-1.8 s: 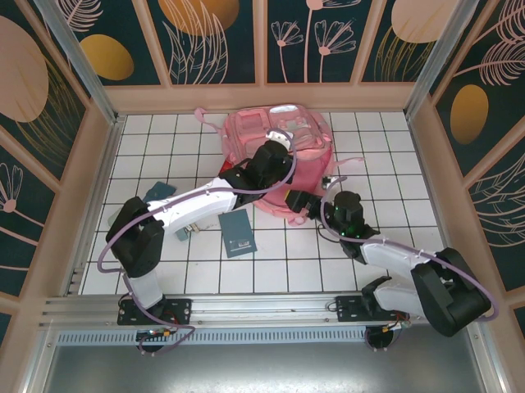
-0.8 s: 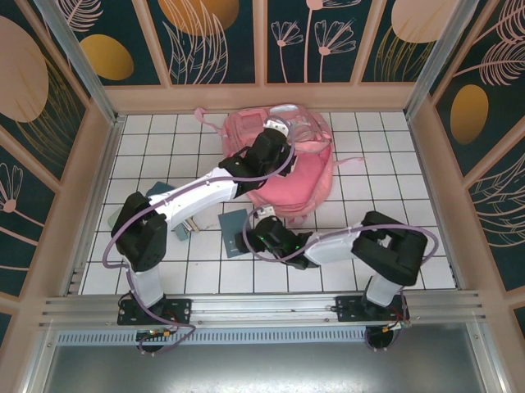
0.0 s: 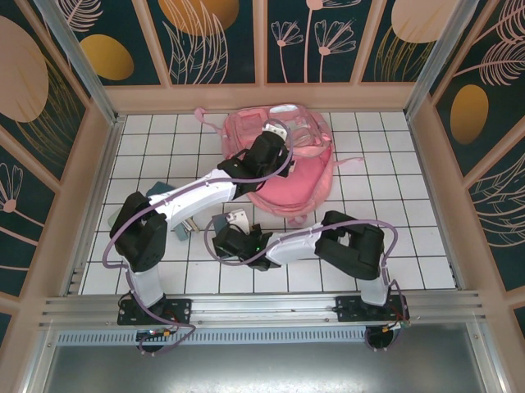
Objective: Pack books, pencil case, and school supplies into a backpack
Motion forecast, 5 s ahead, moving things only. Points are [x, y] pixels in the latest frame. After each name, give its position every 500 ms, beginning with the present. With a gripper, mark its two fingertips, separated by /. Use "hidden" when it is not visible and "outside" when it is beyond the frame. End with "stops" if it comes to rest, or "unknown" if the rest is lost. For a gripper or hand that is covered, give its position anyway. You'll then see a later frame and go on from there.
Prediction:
pink backpack: [278, 161] [277, 161] [277, 161] [276, 161] [276, 161] [276, 161] [276, 161] [273, 159] [268, 155] stops
dark blue notebook: [232, 234] [229, 237] [229, 237] [229, 237] [237, 229] [270, 206] [283, 183] [287, 169] hidden hidden [275, 159]
robot's left gripper: [283, 150]/[284, 150] [283, 150]/[284, 151] [281, 150]/[282, 150] [281, 150]/[282, 150] [281, 150]/[281, 150] [280, 149]/[281, 149] [279, 142]/[280, 142] [273, 135]/[274, 135] [258, 127]/[259, 128] [255, 129]/[256, 129] [268, 133]/[269, 133]
robot's right gripper: [220, 239]/[247, 229] [217, 243]/[244, 232] [216, 249]/[243, 236] [219, 248]/[242, 237] [228, 243]/[252, 232] [255, 217]/[281, 211] [281, 187]/[307, 185] [269, 166]/[295, 163] [259, 152]/[284, 149] [261, 159]/[285, 156] [262, 163]/[288, 161]

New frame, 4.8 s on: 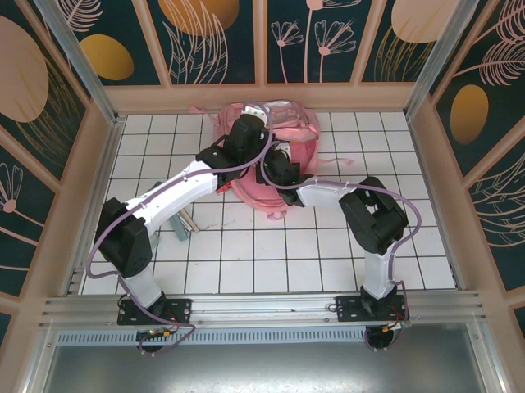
dark blue notebook: [275, 159] [275, 159] [276, 160] [276, 160] [277, 155] [278, 152] stops
robot's left gripper: [267, 132]/[268, 132] [268, 132]/[269, 132] [270, 134]/[271, 134] [270, 134]/[271, 134] [272, 135]/[273, 135] [272, 135]/[273, 135] [274, 138]/[275, 138] [276, 139]/[277, 139] [271, 142]/[272, 143] [267, 146]/[268, 146] [268, 147]/[269, 147]
robot's right gripper: [264, 168]/[288, 165] [263, 161]/[290, 159] [270, 178]/[296, 175] [279, 196]/[280, 196] [280, 179]/[280, 179] [281, 168]/[283, 168] [290, 185]/[300, 184] [293, 181]/[311, 177] [292, 157]/[309, 145] [282, 155]/[298, 139] [289, 146]/[289, 146]

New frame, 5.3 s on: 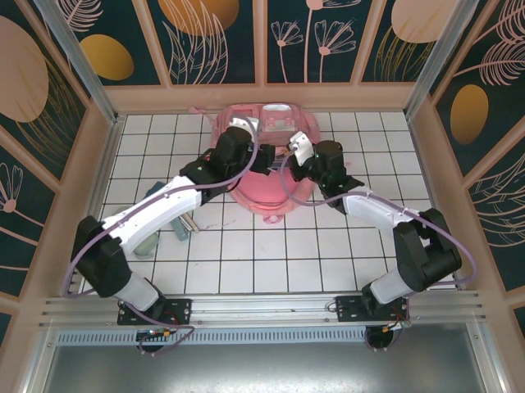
flat red box: hidden [219, 174] [219, 173] [220, 173] [221, 173] [222, 173] [222, 170] [216, 166] [212, 164] [226, 180] [244, 196]
robot's left gripper: [250, 142]/[269, 145] [204, 156]/[225, 152] [199, 180]/[210, 175] [207, 182]/[217, 176] [222, 179]/[228, 175] [228, 178]/[233, 174] [228, 173]/[229, 172] [210, 169]/[211, 168] [203, 169]/[203, 169] [220, 193]/[221, 193] [234, 208]/[235, 207]
robot's right gripper: [288, 150]/[289, 150] [303, 146]/[303, 146] [307, 146]/[308, 146] stops

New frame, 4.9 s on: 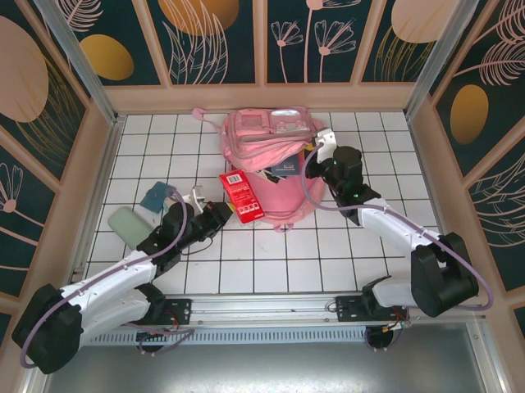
flat red box: [241, 196] [256, 194] [272, 185] [269, 169] [262, 162] hidden hidden hidden [255, 154] stops
robot's left gripper: [234, 206]/[234, 205] [242, 208]/[242, 208] [267, 188]/[267, 188] [262, 173]/[262, 173] [249, 163]/[249, 163] [244, 151]/[244, 151] [234, 164]/[243, 151] [206, 183]/[220, 170] [173, 219]/[192, 206] [178, 218]/[187, 211] [183, 217]/[191, 211]

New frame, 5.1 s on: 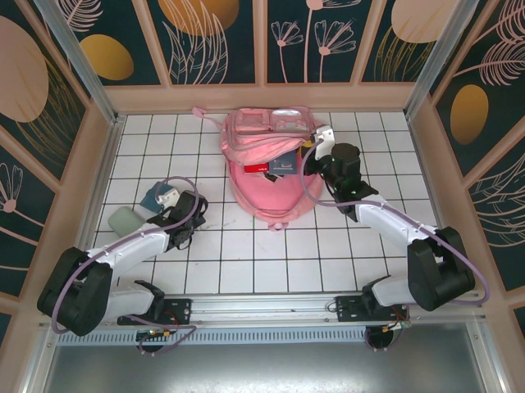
robot's left gripper: [183, 217]/[192, 211] [187, 218]/[196, 212] [192, 214]/[194, 213] [213, 217]/[215, 217] [253, 211]/[255, 211] [285, 194]/[287, 195] [290, 180]/[292, 181] [301, 172]/[303, 172] [300, 167]/[311, 168] [286, 176]/[298, 177] [273, 183]/[284, 183]

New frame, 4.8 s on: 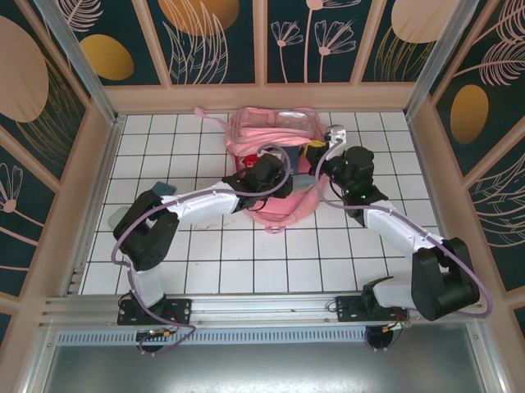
small teal wallet: [157, 196] [157, 196] [157, 196] [157, 196] [157, 196] hidden [163, 196] [173, 194] [182, 191] [187, 188] [189, 187]
robot's left gripper: [277, 179]/[289, 180] [272, 181]/[287, 182] [273, 180]/[287, 182] [217, 181]/[246, 176] [152, 197]/[176, 181] [136, 196]/[155, 176] [144, 197]/[159, 177] [165, 203]/[183, 186] [164, 201]/[185, 187] [169, 193]/[192, 180] [168, 192]/[192, 179]

